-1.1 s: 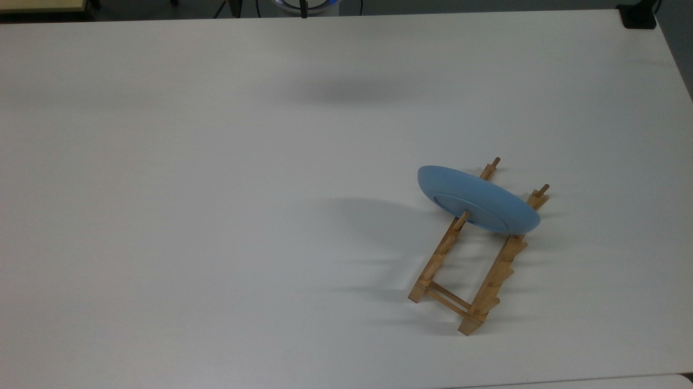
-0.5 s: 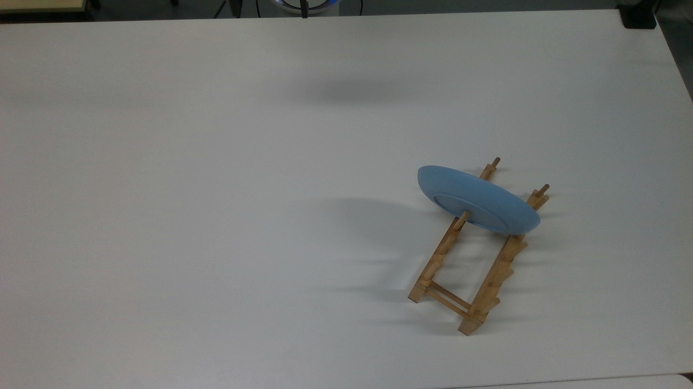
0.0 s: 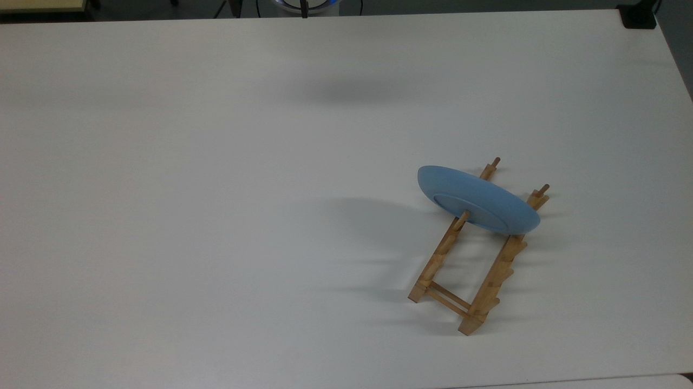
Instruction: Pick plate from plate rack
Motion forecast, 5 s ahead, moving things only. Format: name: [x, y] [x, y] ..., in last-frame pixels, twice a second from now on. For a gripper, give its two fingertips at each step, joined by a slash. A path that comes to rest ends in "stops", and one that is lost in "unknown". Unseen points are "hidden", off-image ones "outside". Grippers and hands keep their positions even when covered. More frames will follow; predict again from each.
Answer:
blue plate: [479, 200] [479, 200] [479, 200] [479, 200] [479, 200] [479, 200] [479, 200] [480, 201] [485, 206] [501, 209] [501, 185]
wooden plate rack: [480, 250] [480, 250] [480, 250] [480, 250] [480, 250] [480, 250] [480, 250] [480, 250] [486, 262] [500, 289] [500, 289]
gripper: [239, 13]/[301, 15] [239, 14]/[302, 15] [245, 26]/[307, 15] [309, 77]/[371, 67] [385, 115]/[450, 116] [420, 152]/[475, 160] [428, 167]/[474, 174] [432, 185]/[462, 189] [447, 187]/[457, 188] [453, 186]/[458, 186] [462, 152]/[467, 152]

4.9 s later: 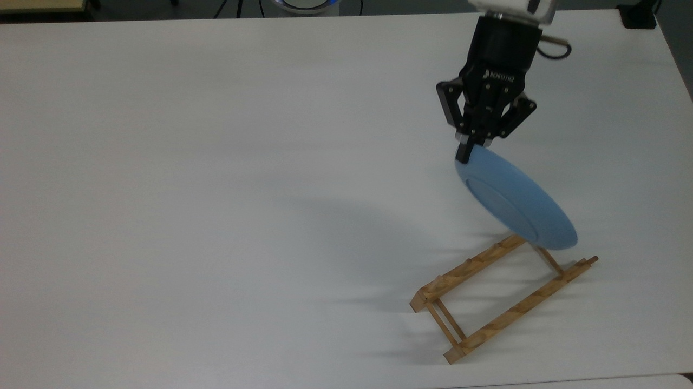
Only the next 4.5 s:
blue plate: [516, 197] [446, 143] [331, 68] [275, 73] [247, 107] [234, 110] [232, 115] stops
gripper: [464, 163]/[468, 163] [391, 109]/[397, 110] [273, 60]/[277, 59] [222, 74]/[226, 73] [195, 109]/[199, 108] [185, 113]/[188, 112] [168, 116]/[196, 107] [137, 87]/[186, 81] [183, 22]/[237, 29] [229, 8]/[289, 16]

